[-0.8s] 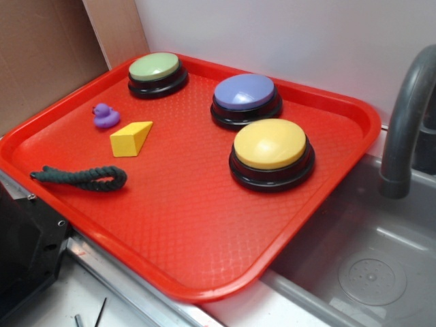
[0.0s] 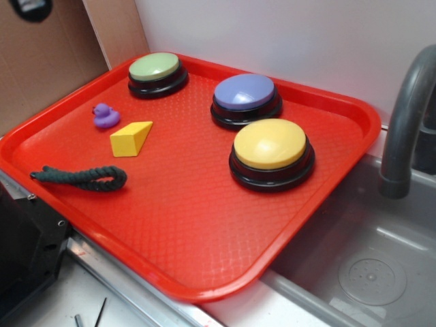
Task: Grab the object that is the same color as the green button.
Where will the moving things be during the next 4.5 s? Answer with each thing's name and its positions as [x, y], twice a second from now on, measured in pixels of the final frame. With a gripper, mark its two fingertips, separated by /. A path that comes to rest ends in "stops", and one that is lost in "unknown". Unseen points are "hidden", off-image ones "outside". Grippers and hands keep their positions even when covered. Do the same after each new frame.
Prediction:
dark green rope: [82, 178] [82, 178] [82, 178] [82, 178] [82, 178] [81, 179] [79, 181] [80, 179] [80, 177] [90, 164]
robot's right gripper: [31, 4]/[38, 24] [60, 55]/[46, 96] [84, 130]/[81, 163] [108, 150]/[105, 183] [112, 160]/[114, 193] [102, 172]/[103, 208] [105, 178]/[108, 213] [90, 175]/[93, 207] [82, 184]/[85, 199] [100, 169]/[103, 180]

